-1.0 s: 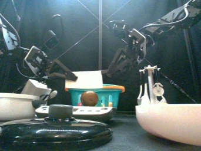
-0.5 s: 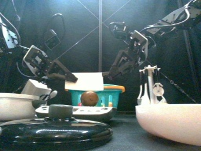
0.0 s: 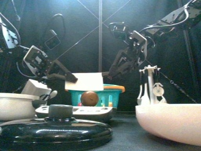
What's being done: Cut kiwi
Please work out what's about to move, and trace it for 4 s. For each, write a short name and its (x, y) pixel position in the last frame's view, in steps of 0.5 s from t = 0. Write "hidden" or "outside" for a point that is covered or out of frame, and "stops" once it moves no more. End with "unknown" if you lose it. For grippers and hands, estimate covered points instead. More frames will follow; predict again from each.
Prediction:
toy cleaver with white blade and dark handle: (90, 81) (89, 79) (89, 80) (88, 84) (89, 89) (88, 90) (88, 92) (87, 97) (87, 97)
toy kiwi half: (90, 99) (90, 99) (89, 99) (89, 99) (89, 99) (88, 100) (84, 99) (70, 99) (76, 103)
robot's left gripper: (64, 74) (64, 71) (64, 72) (64, 74) (63, 85) (63, 87) (62, 90) stops
robot's right gripper: (116, 71) (115, 70) (115, 71) (116, 74) (116, 81) (116, 84) (116, 87) (114, 86) (114, 86)

